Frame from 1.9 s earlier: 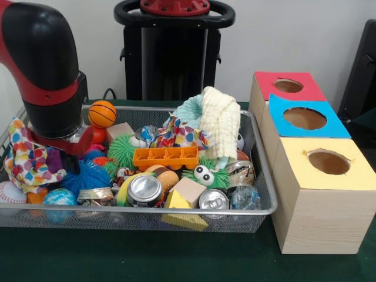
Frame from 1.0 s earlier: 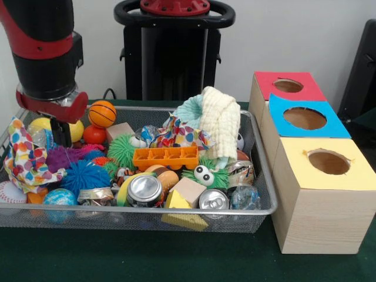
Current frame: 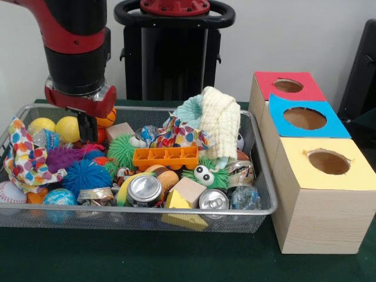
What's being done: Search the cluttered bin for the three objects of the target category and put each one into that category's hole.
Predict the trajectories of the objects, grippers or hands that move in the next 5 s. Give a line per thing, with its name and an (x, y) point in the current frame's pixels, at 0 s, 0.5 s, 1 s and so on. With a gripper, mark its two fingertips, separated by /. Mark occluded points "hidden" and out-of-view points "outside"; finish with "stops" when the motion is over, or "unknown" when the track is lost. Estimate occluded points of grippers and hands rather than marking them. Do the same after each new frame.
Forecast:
gripper: (86, 140)/(86, 140) (77, 138)/(77, 138) (57, 129)/(57, 129) (51, 104)/(51, 104) (49, 84)/(49, 84) (61, 50)/(61, 50) (64, 33)/(64, 33) (67, 39)/(43, 33) (44, 62)/(20, 56) (58, 91)/(36, 85) (72, 110)/(50, 105)

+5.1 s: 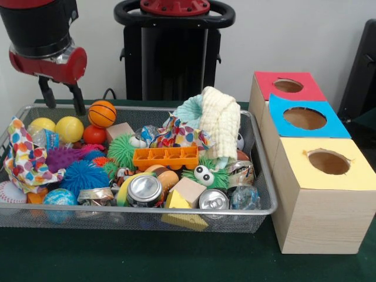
gripper: (73, 113)/(51, 108) (72, 140)/(50, 135) (61, 154)/(38, 149) (51, 155)/(25, 150) (41, 193)/(15, 187) (47, 210)/(22, 204) (54, 201)/(29, 196) (61, 189)/(37, 184) (56, 190)/(32, 185) (56, 182)/(34, 177) (58, 182)/(37, 178)

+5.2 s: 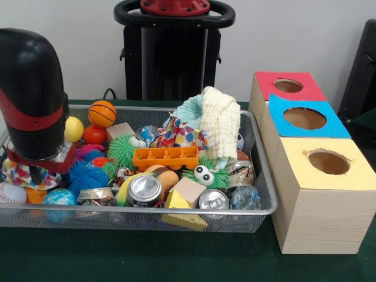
polka-dot wrapper: (31, 168) (37, 172) (47, 173) (60, 173) (66, 175) (71, 172) (76, 169) (80, 166) (81, 164) (81, 163) (89, 161)
toy banana: (130, 186) (130, 186) (134, 185) (142, 183) (146, 182) (149, 181) (154, 179) (159, 178) (163, 177) (166, 177) (166, 175)
crushed black can: (145, 193) (145, 193) (149, 193) (156, 192) (161, 192) (161, 192) (163, 192) (166, 191) stops
yellow cheese wedge: (181, 213) (181, 213) (184, 212) (191, 212) (194, 211) stops
blue globe ball: (60, 206) (60, 206) (64, 205) (74, 204) (81, 205) (84, 205) (86, 205) (88, 205) (89, 204) (90, 204) (85, 206)
crushed gold can: (96, 202) (96, 202) (100, 202) (106, 202) (110, 202) (113, 201) (116, 202) (117, 203) stops
blue spiky ball: (86, 179) (90, 179) (97, 180) (103, 181) hidden (116, 178) (117, 177) (118, 177) stops
toy hamburger: (161, 180) (161, 180) (162, 179) (165, 178) (166, 178) (167, 176) (169, 175) stops
gripper: (60, 189)/(39, 185) (61, 191)/(40, 187) (82, 194)/(60, 190) (101, 197)/(79, 193) (113, 199)/(93, 192) (118, 196)/(98, 189) (122, 190)/(102, 183) (126, 187)/(105, 179) (126, 184)/(106, 176) (127, 182)/(107, 174) (130, 181)/(110, 173)

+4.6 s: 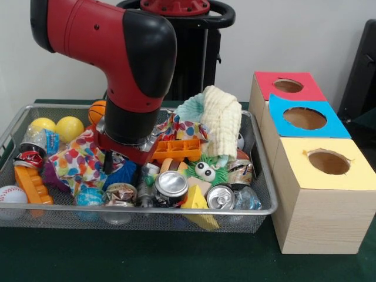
polka-dot wrapper: (81, 162) (92, 160) (104, 162) (112, 179) (120, 189) stops
toy banana: (167, 177) (167, 175) (173, 173) (189, 175) (200, 182) stops
blue globe ball: (90, 204) (84, 207) stops
gripper: (127, 182)/(107, 174) (133, 181)/(113, 173) (138, 182)/(118, 173) (151, 178)/(130, 170) (170, 172)/(150, 164) (172, 171)/(152, 164) (177, 165)/(157, 158) (185, 148)/(165, 141) (184, 157)/(163, 149) (187, 181)/(165, 174) (202, 187)/(179, 180)

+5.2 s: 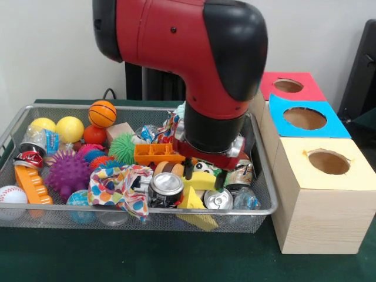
gripper: (212, 185)/(189, 178) (228, 184)/(204, 177) (239, 189)/(217, 182) (239, 192)/(218, 184) (238, 193)/(217, 184) (237, 192)/(216, 183) (240, 183)/(218, 174) (244, 176)/(222, 167) (240, 188)/(219, 179) (239, 190)/(218, 182) (240, 197)/(219, 188)

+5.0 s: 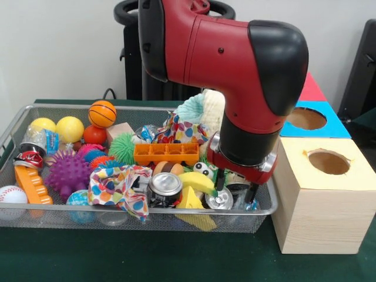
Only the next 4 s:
polka-dot wrapper: (120, 189) (118, 190) (113, 192) (106, 183) (100, 162) (102, 160) stops
toy banana: (196, 182) (183, 181) (169, 182) (152, 182) (122, 181) stops
crushed black can: (165, 190) (159, 191) (151, 192) (130, 192) (91, 191) (59, 188) (23, 189) (19, 189) (19, 189)
yellow cheese wedge: (193, 210) (188, 211) (181, 211) (161, 210) (124, 206) (89, 205) (79, 205) stops
blue globe ball: (82, 207) (80, 207) (68, 206) (59, 205) (47, 201) (41, 200) (47, 202) stops
crushed gold can: (114, 206) (110, 206) (101, 206) (88, 197) (72, 176) (59, 169) stops
wooden cube: (192, 192) hidden hidden hidden hidden (138, 200) stops
toy hamburger: (169, 176) (167, 175) (160, 174) (156, 174) stops
purple spiky ball: (69, 173) (69, 173) (68, 172) (65, 171) (59, 169) hidden hidden hidden hidden
gripper: (240, 197)/(219, 188) (225, 214)/(204, 205) (210, 220)/(190, 210) (192, 220)/(173, 210) (154, 214)/(135, 203) (104, 202)/(85, 189) (62, 187)/(44, 173) (34, 170)/(14, 155) (26, 153)/(4, 137)

